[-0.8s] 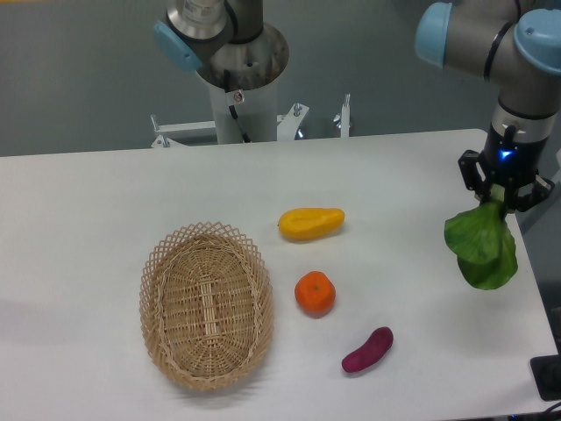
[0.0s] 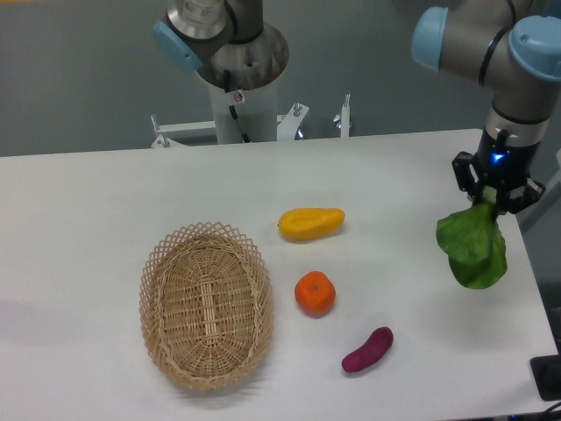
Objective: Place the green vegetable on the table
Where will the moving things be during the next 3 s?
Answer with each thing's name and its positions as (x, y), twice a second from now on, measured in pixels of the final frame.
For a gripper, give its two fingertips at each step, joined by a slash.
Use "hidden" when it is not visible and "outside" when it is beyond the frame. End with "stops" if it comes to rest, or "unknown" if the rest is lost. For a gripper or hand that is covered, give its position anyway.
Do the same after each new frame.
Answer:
green leafy bok choy: (474, 243) (455, 248) (440, 267) (429, 288) (423, 295) stops
gripper: (484, 226)/(465, 216) (468, 229)/(451, 219) (452, 247)/(436, 238) (436, 275)/(418, 266) (454, 278)/(411, 257) (495, 277)/(444, 257) (510, 252)/(459, 227)

